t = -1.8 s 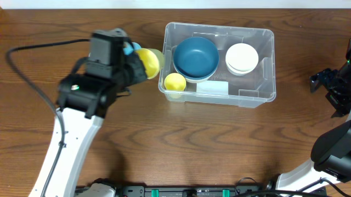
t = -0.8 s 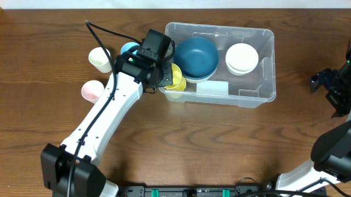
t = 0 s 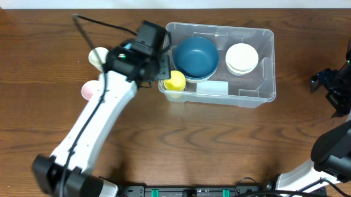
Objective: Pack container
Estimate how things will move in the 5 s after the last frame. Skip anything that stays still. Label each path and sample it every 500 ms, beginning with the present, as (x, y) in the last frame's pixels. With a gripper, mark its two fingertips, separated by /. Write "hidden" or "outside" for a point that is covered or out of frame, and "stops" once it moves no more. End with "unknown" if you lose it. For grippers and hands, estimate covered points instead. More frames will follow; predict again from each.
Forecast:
pink cup: (94, 92) (94, 92) (94, 92) (94, 92) (95, 92) (95, 93) (96, 94) (97, 97) (99, 97) (95, 89) (133, 79)
robot's left gripper: (150, 66)/(169, 65) (65, 94)/(91, 74) (73, 103)/(94, 83) (80, 108)/(101, 90) (84, 103)/(97, 92) (86, 104)/(98, 94) (88, 102)/(95, 96) (91, 107)/(98, 102) (94, 101)/(94, 101) (89, 93)/(89, 93) (102, 66)/(103, 66)

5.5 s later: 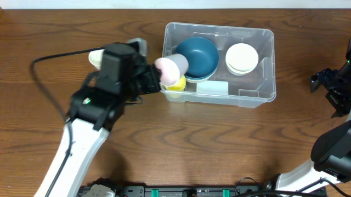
pink cup: (171, 69) (173, 73) (173, 77) (175, 81) stops
robot's left gripper: (163, 69)/(164, 69) (165, 72)/(166, 72) (164, 76)/(164, 76) (158, 78)/(170, 76) (114, 67)/(136, 57) (80, 76)/(102, 58) (81, 67)/(102, 50) (78, 72)/(98, 56) (80, 73)/(100, 57) (88, 71)/(98, 63) (93, 67)/(95, 65)

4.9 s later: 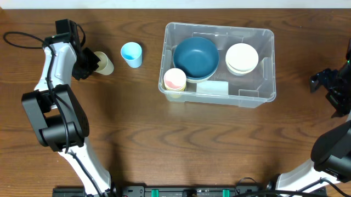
cream cup: (101, 63) (101, 63) (131, 60) (167, 56) (194, 65) (197, 76) (195, 80) (196, 81) (201, 86) stops
robot's left gripper: (92, 68)/(95, 65) (95, 66)/(95, 65) (84, 45)/(85, 45) (152, 42)/(153, 41) (192, 66)/(192, 66) (191, 75)/(192, 75) (189, 79)/(190, 79) (190, 81)/(191, 81) (189, 79)/(194, 80) (188, 80)/(193, 81) (173, 53)/(198, 56)

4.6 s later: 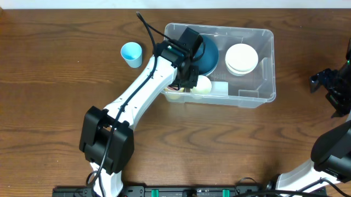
light blue cup: (132, 55) hidden hidden (132, 55) (131, 56) (132, 54) (134, 43) (146, 41) (169, 55) (193, 69) (197, 73)
robot's left gripper: (187, 80)/(194, 81) (156, 47)/(184, 48) (102, 47)/(128, 38) (105, 60)/(127, 51) (110, 58)/(131, 50) (122, 63)/(128, 61) (124, 58)/(124, 58) (176, 48)/(176, 48) (204, 73)/(204, 74) (195, 70)/(195, 70) (191, 70)/(191, 70)

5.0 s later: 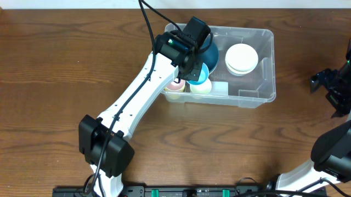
light blue cup: (197, 73) (196, 79) (199, 81) (204, 83) (208, 84) stops
robot's left gripper: (191, 70)/(191, 70) (189, 75)/(190, 75) (191, 75)/(193, 75) (189, 74)/(196, 76) (174, 67)/(200, 74) (116, 62)/(149, 62) (83, 83)/(117, 76) (77, 130)/(109, 115) (79, 139)/(109, 120) (78, 135)/(109, 118) (92, 108)/(123, 104)

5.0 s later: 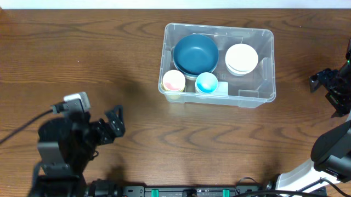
robot's left gripper: (92, 108)/(123, 104) (106, 105)/(134, 111) (110, 107)/(137, 113) (108, 105)/(136, 113) (112, 105)/(139, 114) stops
robot's right gripper: (313, 92)/(332, 117) (313, 92)/(332, 117) (313, 92)/(332, 117) (313, 92)/(332, 117) (313, 92)/(332, 117) (313, 92)/(332, 117) (313, 92)/(332, 117) (313, 92)/(332, 117) (313, 92)/(332, 117) (319, 89)/(338, 116) (314, 93)/(338, 125)

